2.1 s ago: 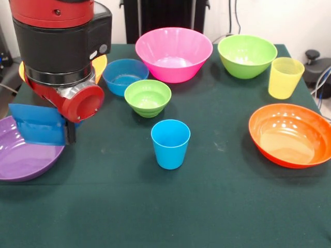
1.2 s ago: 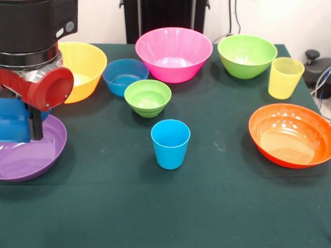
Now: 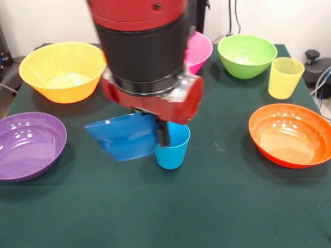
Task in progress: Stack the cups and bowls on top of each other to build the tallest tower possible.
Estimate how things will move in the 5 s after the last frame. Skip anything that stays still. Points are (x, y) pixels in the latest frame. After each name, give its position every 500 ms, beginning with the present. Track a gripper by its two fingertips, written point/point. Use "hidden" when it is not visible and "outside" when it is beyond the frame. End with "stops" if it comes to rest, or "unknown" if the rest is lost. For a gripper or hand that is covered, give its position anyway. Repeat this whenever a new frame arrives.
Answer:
dark blue ribbed bowl: (127, 136) (158, 101) (176, 68) (170, 70) (172, 90) (178, 113) (189, 135) (176, 150) (159, 156) (147, 158) (145, 153)
gripper: (161, 144)/(161, 144) (190, 106)/(190, 106) (211, 74)/(211, 74) (207, 77)/(207, 77) (195, 105)/(195, 105) (203, 129)/(203, 129) (210, 149)/(210, 149) (193, 164)/(193, 164) (174, 171)/(174, 171) (163, 174)/(163, 174) (162, 172)/(162, 172)

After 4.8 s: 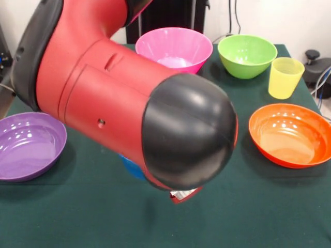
dark blue ribbed bowl: (146, 157) (143, 147) (147, 146) (155, 147) (174, 140) (189, 133) (182, 131) (165, 128) (172, 122) (183, 116) (186, 113)
gripper: (163, 174)/(163, 174) (161, 168)/(161, 168) (170, 168)/(170, 168) (176, 170)/(176, 170) (194, 164)/(194, 164) (218, 154)/(218, 154) (202, 152)/(202, 152) (183, 151)/(183, 151) (187, 143)/(187, 143) (198, 137)/(198, 137) (203, 132)/(203, 132)

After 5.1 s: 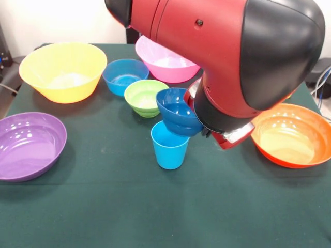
dark blue ribbed bowl: (185, 112) (174, 114) (170, 114) (174, 114) (175, 115) (167, 118) (155, 124) (162, 129) (171, 134) (150, 138) (140, 137)
gripper: (201, 132)/(201, 132) (191, 133)/(191, 133) (186, 133)/(186, 133) (191, 132)/(191, 132) (196, 133)/(196, 133) (184, 137)/(184, 137) (174, 142)/(174, 142) (181, 146)/(181, 146) (195, 149)/(195, 149) (175, 154)/(175, 154) (160, 152)/(160, 152)

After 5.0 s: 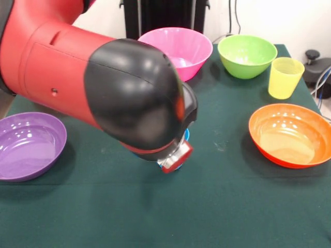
dark blue ribbed bowl: (140, 137) (162, 137) (171, 135) (179, 123) (200, 109) (187, 109) (155, 104) (163, 101) (176, 103) (176, 107) (167, 112)
gripper: (160, 152)/(160, 152) (184, 151)/(184, 151) (193, 150)/(193, 150) (202, 141)/(202, 141) (221, 127)/(221, 127) (208, 126)/(208, 126) (174, 124)/(174, 124) (177, 119)/(177, 119) (198, 122)/(198, 122) (195, 124)/(195, 124) (187, 128)/(187, 128)

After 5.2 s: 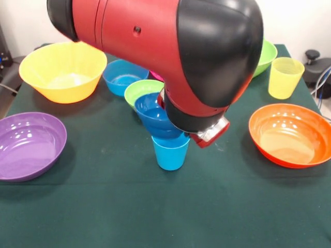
dark blue ribbed bowl: (164, 115) (166, 125) (167, 128) (170, 127) (173, 126) (175, 120) (174, 113) (164, 113) (160, 115) (161, 116) (163, 117)
gripper: (184, 132)/(184, 132) (185, 143)/(185, 143) (188, 145)/(188, 145) (190, 144)/(190, 144) (194, 143)/(194, 143) (198, 141)/(198, 141) (193, 130)/(193, 130) (181, 130)/(181, 130) (177, 133)/(177, 133) (178, 133)/(178, 133) (179, 134)/(179, 134)

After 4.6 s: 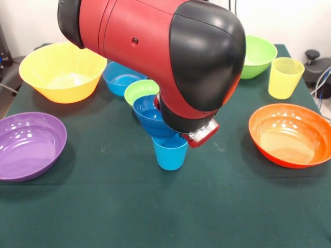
dark blue ribbed bowl: (161, 116) (163, 117) (166, 119) (169, 123) (171, 125) (171, 126) stops
gripper: (178, 134)/(178, 134) (180, 134)/(180, 134) (183, 136)/(183, 136) (188, 140)/(188, 140) (189, 141)/(189, 141) (189, 141)/(189, 141) (190, 149)/(186, 145) (194, 157)/(179, 141) (194, 157)/(178, 141) (192, 149)/(175, 132) (195, 126)/(177, 108)

